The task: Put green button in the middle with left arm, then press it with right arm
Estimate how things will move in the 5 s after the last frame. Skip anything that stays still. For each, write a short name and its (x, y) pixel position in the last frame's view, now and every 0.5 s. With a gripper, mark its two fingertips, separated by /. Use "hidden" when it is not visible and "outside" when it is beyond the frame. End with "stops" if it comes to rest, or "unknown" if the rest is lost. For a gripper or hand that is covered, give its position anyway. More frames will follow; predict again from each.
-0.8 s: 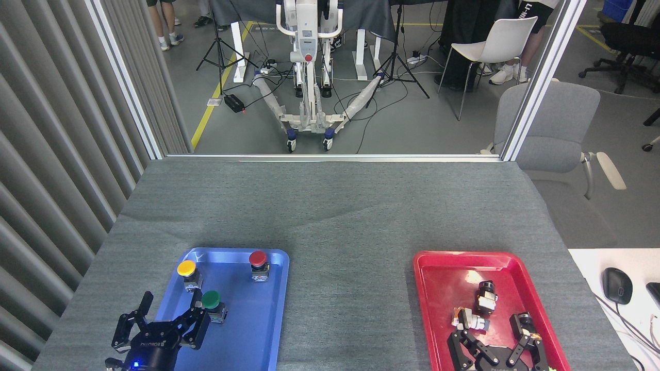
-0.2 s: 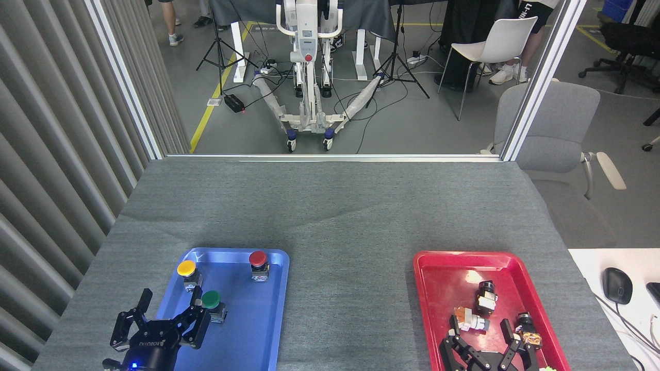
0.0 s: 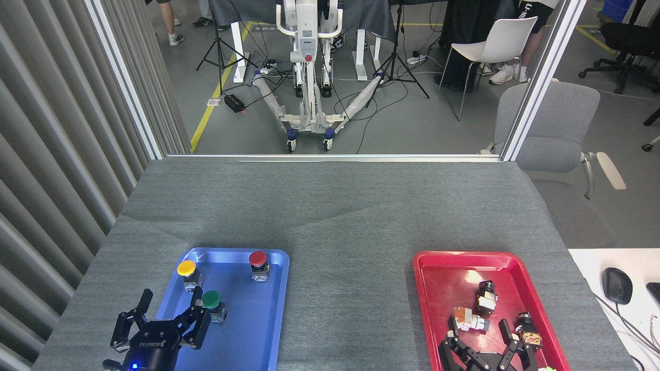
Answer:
green push button: (213, 306) (213, 306) (213, 306) (213, 306) (213, 306) (213, 306) (213, 306) (213, 306) (205, 307) (204, 299) (265, 287)
robot's left gripper: (149, 287)/(195, 284) (149, 294)/(195, 291) (150, 297)/(196, 294) (167, 291)/(212, 290) (171, 292)/(215, 290) (186, 300)/(228, 301) (204, 318)/(244, 319) (196, 308)/(235, 308) (190, 298)/(226, 296) (201, 297)/(201, 297) (286, 264)/(286, 264)
robot's right gripper: (499, 319)/(452, 318) (496, 314)/(449, 315) (495, 311)/(448, 311) (488, 314)/(441, 314) (487, 317)/(441, 317) (487, 316)/(440, 317) (489, 316)/(442, 314) (477, 314)/(431, 313) stops

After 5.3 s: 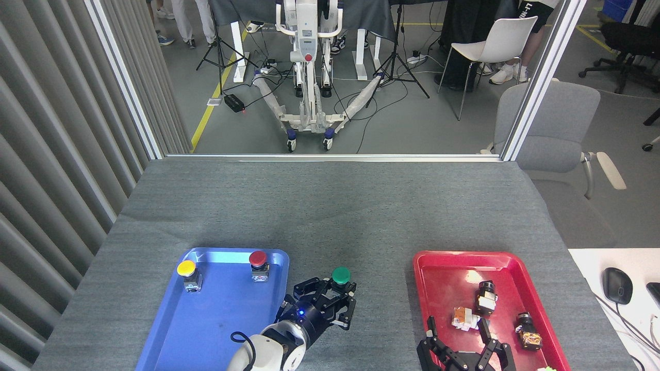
green push button: (340, 283) (344, 296) (345, 305) stops
robot's left gripper: (348, 275)/(348, 275) (351, 289)/(352, 290) (336, 293)/(369, 311) (249, 293)/(291, 302) (161, 317)/(209, 314) stops
robot's right gripper: (478, 318)/(431, 317) (477, 318)/(431, 317) (477, 318)/(430, 316) (469, 313)/(431, 312) (415, 295)/(410, 296) (377, 283)/(377, 283) (348, 286)/(348, 286) (342, 291)/(341, 291) (344, 296)/(340, 297) (373, 276)/(335, 283) (414, 275)/(372, 278)

